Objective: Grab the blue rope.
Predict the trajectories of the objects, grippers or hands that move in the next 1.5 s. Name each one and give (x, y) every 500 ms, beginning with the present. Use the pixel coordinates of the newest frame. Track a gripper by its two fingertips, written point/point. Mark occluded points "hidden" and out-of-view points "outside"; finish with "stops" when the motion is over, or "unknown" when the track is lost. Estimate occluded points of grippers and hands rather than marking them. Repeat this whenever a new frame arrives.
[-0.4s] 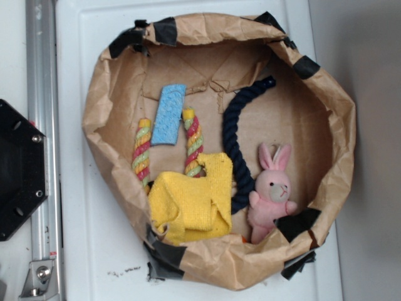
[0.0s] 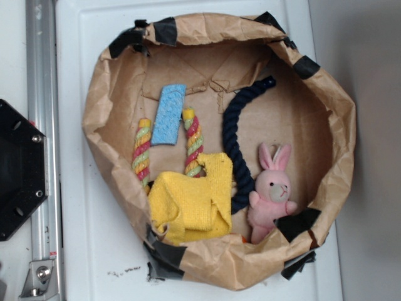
black robot gripper: outside (154, 94)/(204, 97) (191, 105)/(240, 108) (215, 107)/(261, 118)

